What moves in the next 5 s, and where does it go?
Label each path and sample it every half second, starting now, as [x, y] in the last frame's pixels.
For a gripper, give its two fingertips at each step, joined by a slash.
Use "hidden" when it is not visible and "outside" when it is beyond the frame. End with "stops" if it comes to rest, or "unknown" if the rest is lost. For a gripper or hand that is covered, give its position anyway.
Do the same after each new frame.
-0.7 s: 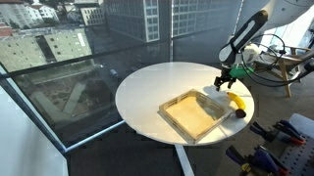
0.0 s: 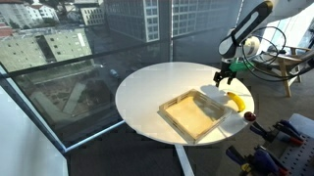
gripper: [228, 84]/[217, 86] [228, 81]/[216, 83] [227, 77]/[215, 79] [225, 74]/[214, 77] [224, 71]/[212, 74] [221, 69]/[210, 73] [219, 68]/[208, 72] [218, 68]/[207, 72] [219, 67]/[208, 71] [221, 66]/[210, 71] [222, 67]/[211, 72]

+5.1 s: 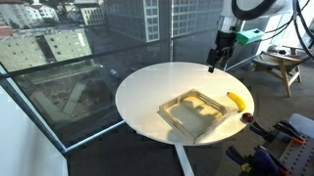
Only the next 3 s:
gripper: [223, 67]/[211, 72] [223, 70]/[212, 75] [224, 71]/[213, 77] [227, 73]/[215, 79] stops

